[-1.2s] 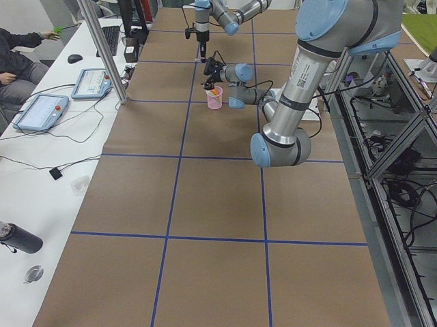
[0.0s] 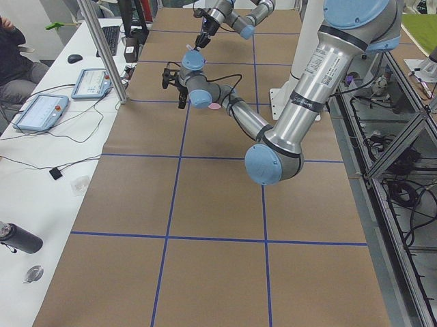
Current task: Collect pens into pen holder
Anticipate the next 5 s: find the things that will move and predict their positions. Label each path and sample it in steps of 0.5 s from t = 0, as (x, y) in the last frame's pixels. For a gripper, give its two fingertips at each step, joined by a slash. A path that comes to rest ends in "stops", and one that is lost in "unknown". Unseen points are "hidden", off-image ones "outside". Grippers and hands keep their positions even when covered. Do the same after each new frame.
purple pen: (195, 50) (202, 64) (208, 77) (209, 82) (213, 90) stops
robot's left gripper: (181, 107)/(183, 91) (177, 109)/(179, 93) (176, 111)/(178, 95) (175, 114)/(177, 98) (174, 116)/(176, 100) (174, 116)/(176, 100) (167, 117)/(168, 100) (148, 141)/(155, 126) (135, 177)/(144, 161) (148, 211)/(156, 192) (152, 230)/(163, 208)
robot's right gripper: (193, 53)/(192, 52) (206, 69)/(205, 68) (207, 79)/(206, 78) (207, 83)/(206, 81) (211, 85)/(209, 84) (214, 83)/(209, 78) (218, 70)/(212, 64) (213, 55)/(212, 49) (205, 36)/(206, 29) (198, 20)/(200, 13) (202, 10)/(203, 4)

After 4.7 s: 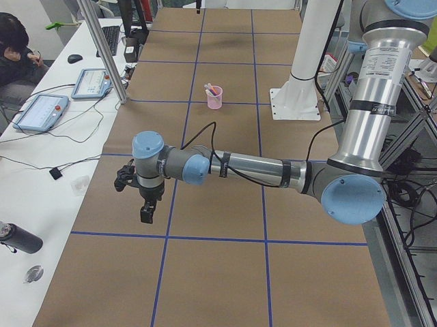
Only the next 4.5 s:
robot's left gripper: (150, 221)/(158, 200) (155, 230)/(165, 208) (179, 230)/(185, 206) (188, 231)/(192, 207) (183, 233)/(188, 209) stops
robot's right gripper: (198, 15)/(200, 9) (205, 9)/(205, 3) (211, 7)/(211, 2) (215, 6)/(216, 2) stops

